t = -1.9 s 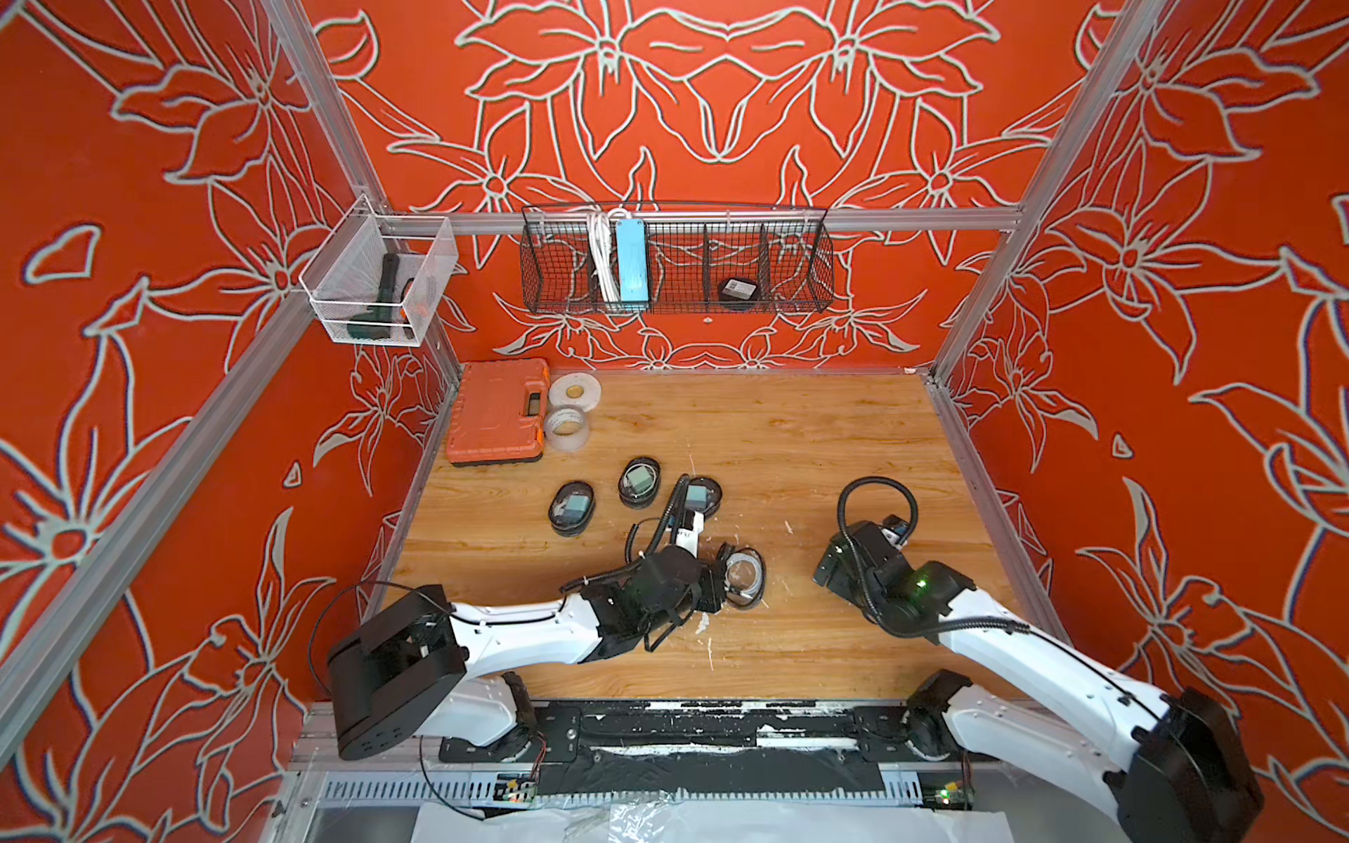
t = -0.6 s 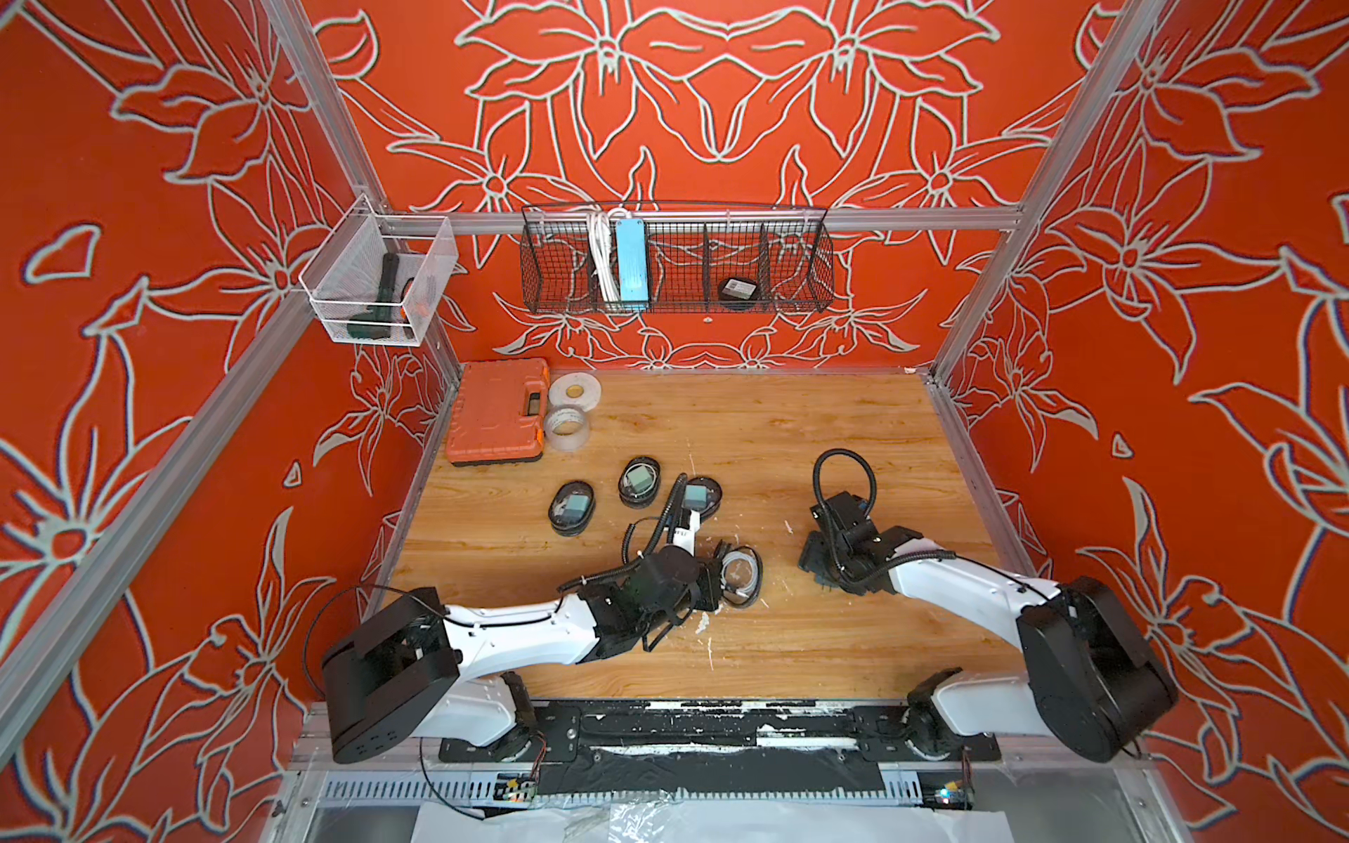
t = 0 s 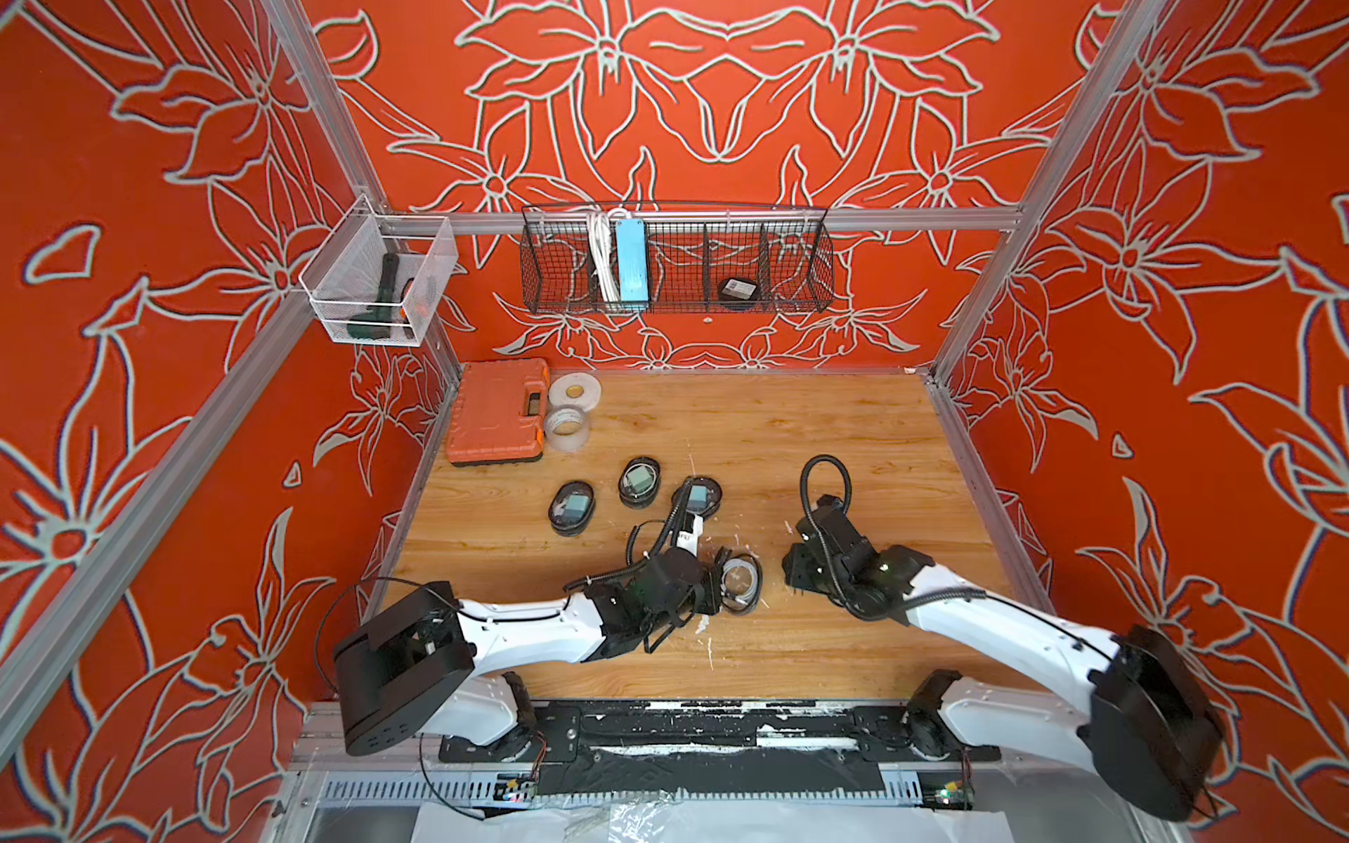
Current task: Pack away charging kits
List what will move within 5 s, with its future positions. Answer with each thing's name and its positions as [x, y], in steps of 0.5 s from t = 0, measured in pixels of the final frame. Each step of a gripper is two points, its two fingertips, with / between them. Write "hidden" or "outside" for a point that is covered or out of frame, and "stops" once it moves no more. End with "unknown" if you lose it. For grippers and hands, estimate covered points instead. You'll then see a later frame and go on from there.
clear oval zip pouch with black rim: [740, 582] [744, 583] [748, 584] [750, 584] [750, 581] [749, 576] [747, 571] [744, 567] [749, 560] stops
left gripper: [725, 561]/[721, 590] [728, 566]/[725, 592] [731, 572]/[729, 594] [733, 573]/[730, 594] [737, 566]/[733, 589] [742, 560]/[736, 583] [741, 569]/[737, 588] [740, 577]/[738, 592] [745, 566]/[742, 582] [750, 556]/[745, 573] [759, 551]/[755, 566]
right gripper: [786, 575]/[795, 554] [765, 579]/[772, 559] [744, 583]/[749, 564] [741, 584]/[745, 565] [751, 585]/[754, 562] [762, 584]/[762, 558] [755, 579]/[755, 556] [748, 573]/[748, 554] [760, 573]/[761, 553] [766, 573]/[768, 554] [779, 577]/[781, 559]

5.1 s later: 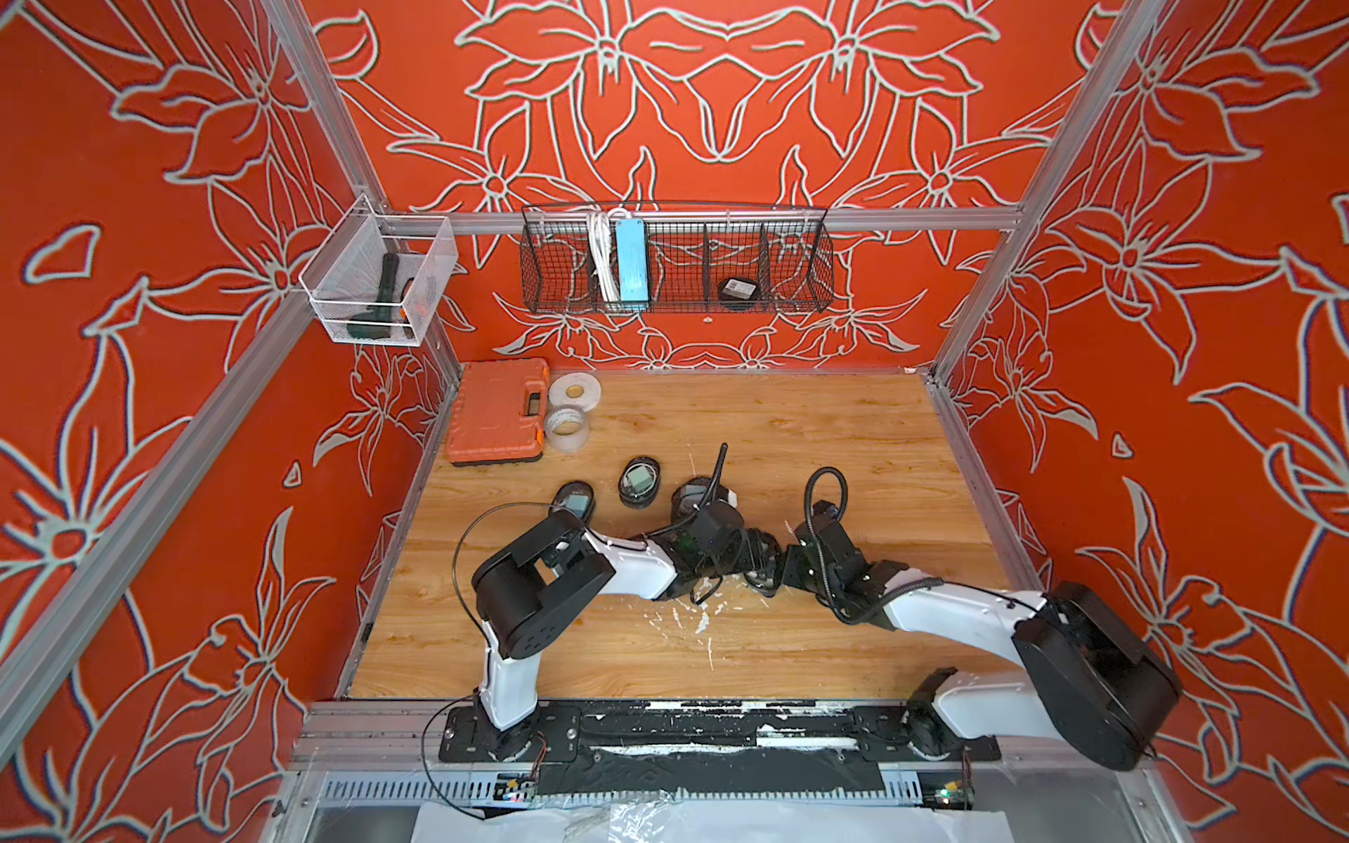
clear oval zip pouch with black rim: [761, 563] [768, 570] [771, 571] [770, 568] [773, 564] [777, 563] [778, 563] [779, 560] [777, 557] [747, 532] [684, 477]
small teal charger: hidden [769, 575] [773, 574] [772, 570] [773, 566] [777, 565] [778, 565] [779, 562] [777, 559] [744, 527] [675, 469]
left gripper: [761, 550]/[757, 565] [763, 550]/[758, 565] [765, 550]/[761, 565] [767, 548]/[763, 563] [772, 546]/[768, 561] [777, 546]/[773, 561] [778, 546]/[774, 561] [781, 543]/[776, 558] [781, 542]/[777, 556] [747, 518]/[744, 534] [687, 460]/[692, 472]
right gripper: [782, 577]/[784, 561] [780, 572]/[777, 550] [787, 580]/[786, 558] [787, 582]/[788, 566] [788, 578]/[790, 565] [793, 579]/[795, 566] [795, 580]/[797, 567] [795, 577]/[797, 564] [795, 574]/[797, 559] [793, 571]/[780, 536] [727, 549]/[752, 525]

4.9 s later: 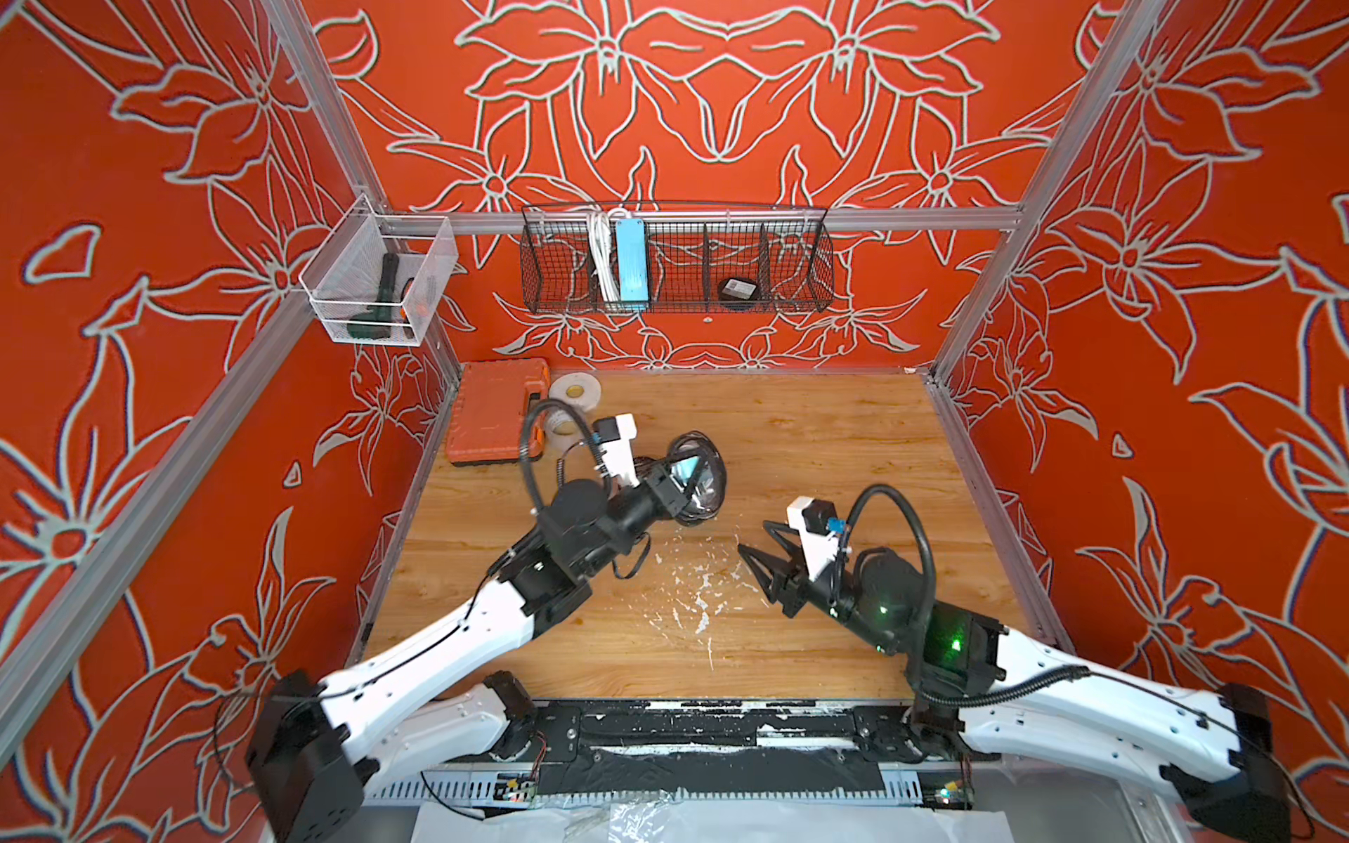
clear oval zip pouch with black rim: [694, 478] [625, 469] [613, 455] [610, 445] [602, 442] [597, 439] [591, 437] [604, 449] [621, 457] [635, 466] [639, 467]
small teal charger: [685, 470] [613, 463] [601, 450] [597, 441] [590, 440] [583, 438] [576, 437] [591, 450] [608, 462] [622, 474] [627, 472]
left gripper: [698, 462]/[702, 474] [620, 447]/[628, 456] [605, 431]/[614, 438] [599, 419]/[610, 426] [592, 417]/[602, 423] [585, 414]/[595, 420] [579, 412]/[589, 418] [596, 426]/[606, 433] [618, 437]/[627, 445] [632, 451]/[641, 460] [631, 466]/[640, 473]
right gripper: [738, 548]/[763, 525] [656, 554]/[678, 527] [619, 535]/[642, 513] [598, 514]/[622, 500] [601, 499]/[621, 493] [601, 492]/[617, 487] [602, 487]/[612, 483] [624, 495]/[632, 491] [654, 487]/[661, 483] [674, 488]/[681, 482] [684, 478]/[688, 472]

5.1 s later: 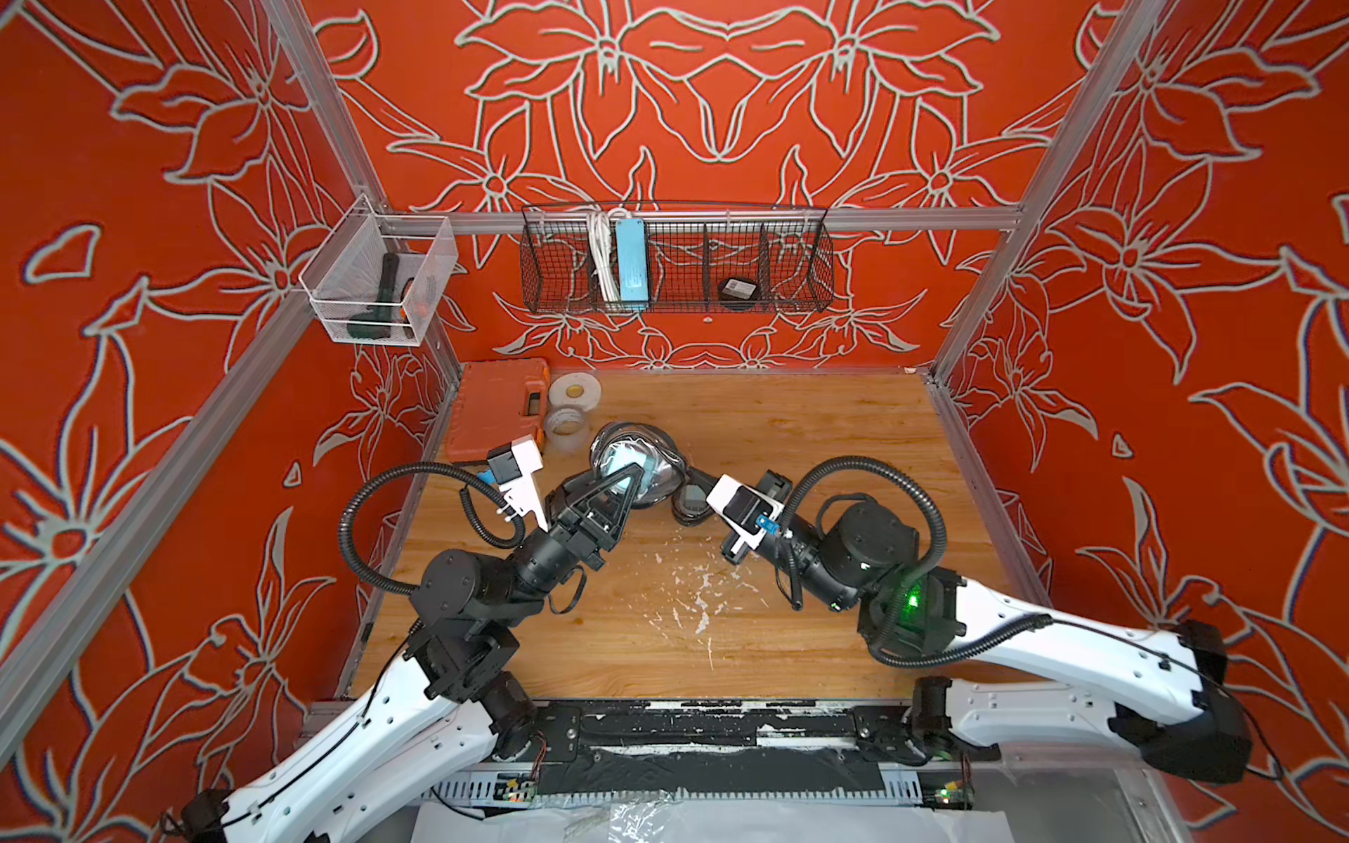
clear oval zip pouch with black rim: [639, 466] [645, 466] [626, 481] [638, 473] [650, 465] [662, 459] [671, 459] [679, 458] [692, 450] [704, 447] [713, 459]
small teal charger: [626, 470] [639, 464] [611, 487] [629, 479] [646, 470] [662, 464] [671, 464] [681, 460] [695, 455] [708, 453] [719, 464]
left gripper: [630, 468]/[639, 474] [639, 466]/[647, 474] [626, 459]/[634, 468] [644, 454]/[652, 463] [662, 449]/[671, 459] [679, 445]/[687, 455] [688, 445]/[695, 455] [696, 442]/[702, 453] [706, 439]/[712, 450] [719, 438]/[725, 451] [736, 445]/[741, 458]
right gripper: [685, 474]/[689, 468] [694, 474]/[698, 468] [674, 478]/[679, 472] [684, 470]/[688, 464] [693, 462]/[697, 456] [701, 455]/[705, 449] [710, 454]/[712, 447] [717, 450]/[719, 444] [727, 445]/[729, 438] [736, 443]/[738, 436] [748, 460]/[752, 452]

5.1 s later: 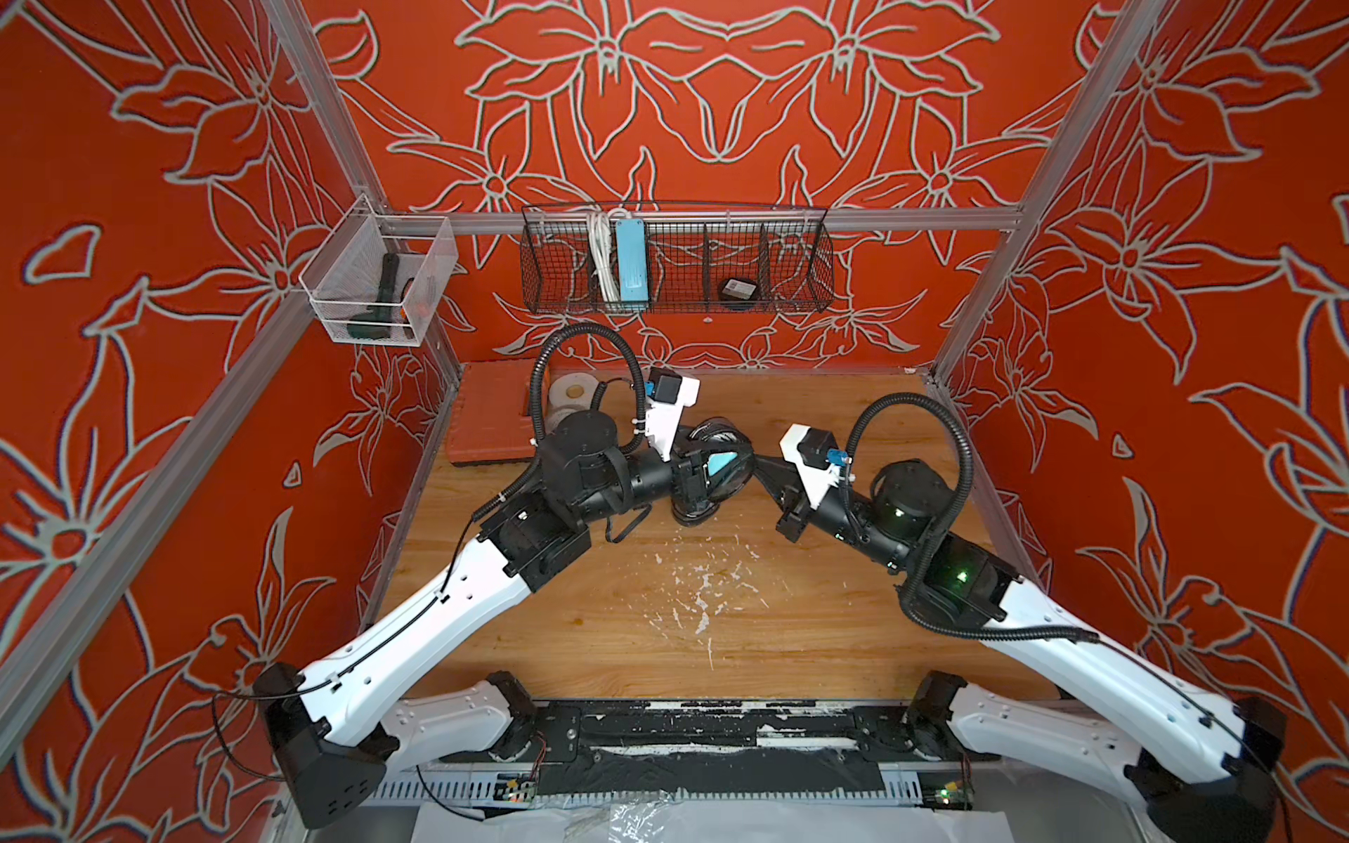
clear oval zip pouch with black rim: [715, 462] [727, 460] [730, 456] [732, 451] [735, 452] [740, 459] [745, 466] [751, 463] [759, 446] [754, 430] [740, 438]
small teal charger: [721, 466] [737, 469] [736, 461] [732, 448] [736, 447] [741, 454] [747, 460] [753, 457] [758, 442] [751, 426] [736, 434]
left gripper: [740, 447]/[744, 459] [756, 450]/[758, 459] [757, 451]/[759, 460] [755, 452]/[757, 461] [755, 454]/[757, 463] [758, 461]/[759, 471] [760, 468]/[760, 480] [753, 472]/[760, 492] [734, 472]/[757, 510] [712, 451]/[742, 502] [710, 438]/[743, 482]
right gripper: [750, 464]/[755, 455] [759, 471]/[767, 457] [765, 470]/[772, 454] [772, 467]/[774, 449] [774, 459]/[776, 445] [774, 453]/[777, 441] [774, 446]/[777, 437] [778, 440]/[782, 431] [790, 434]/[793, 424] [789, 425]/[791, 415] [774, 430]/[776, 420]

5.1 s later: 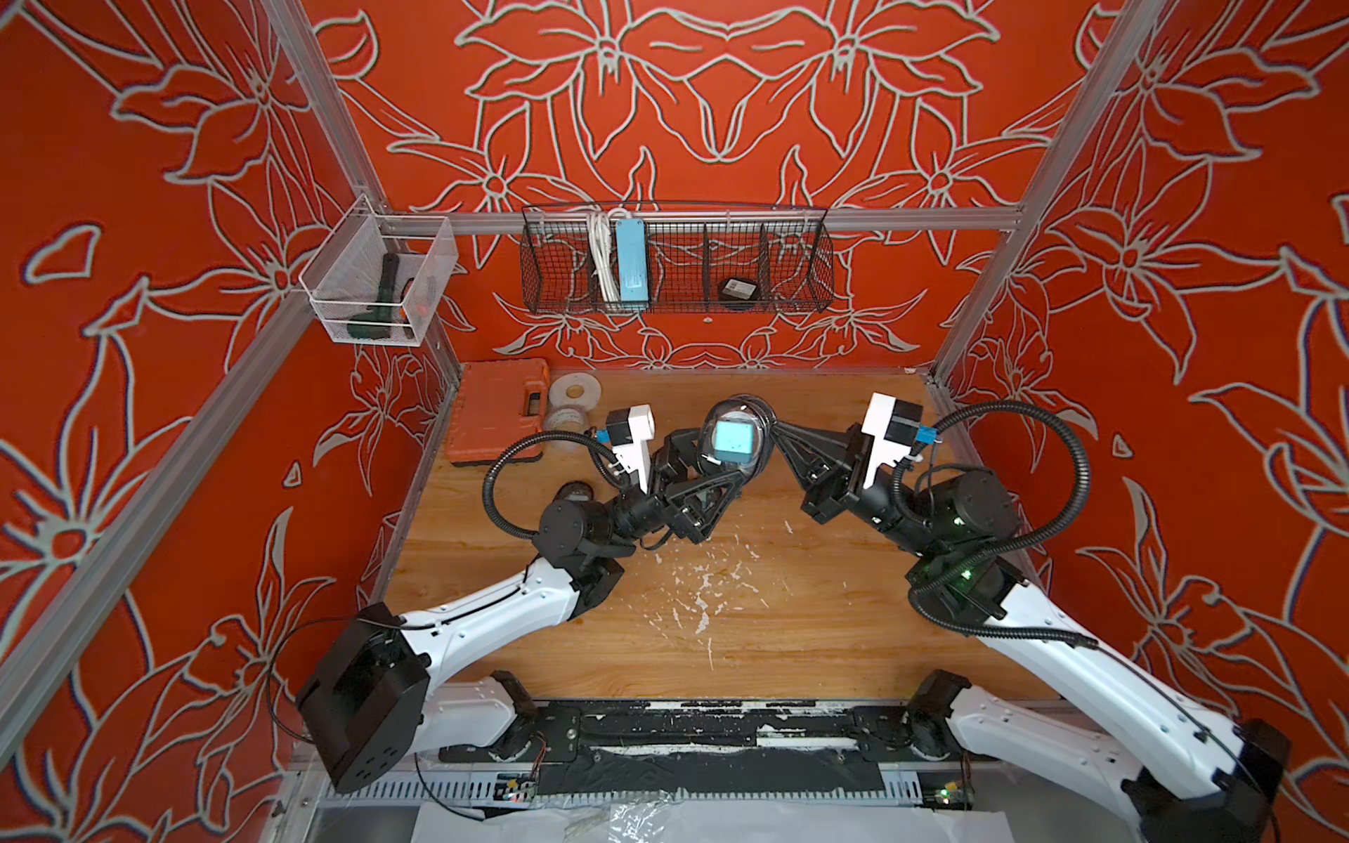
clear oval zip pouch with black rim: [738, 440] [729, 440] [733, 438] [725, 462] [731, 459] [746, 451] [767, 461] [773, 442] [767, 396] [756, 398] [744, 400]
small teal charger: [733, 436] [725, 438] [733, 434] [725, 459] [731, 459] [744, 453] [772, 462] [778, 442] [767, 396] [757, 399] [746, 403]
left gripper: [710, 436]/[744, 478] [727, 462]/[736, 470] [742, 443]/[748, 451] [736, 470]/[738, 481] [744, 472]/[744, 483] [757, 464]/[757, 476] [777, 468]/[775, 482] [761, 462]/[774, 489] [712, 451]/[755, 502] [707, 431]/[740, 472] [702, 411]/[725, 443]
right gripper: [771, 432]/[774, 421] [765, 426]/[765, 413] [769, 424]/[769, 411] [763, 447]/[765, 438] [767, 438]/[769, 432] [776, 430]/[778, 424] [787, 435]/[790, 428] [793, 421]/[795, 413] [799, 390]/[801, 381] [794, 386]/[795, 376] [788, 381]/[788, 371]

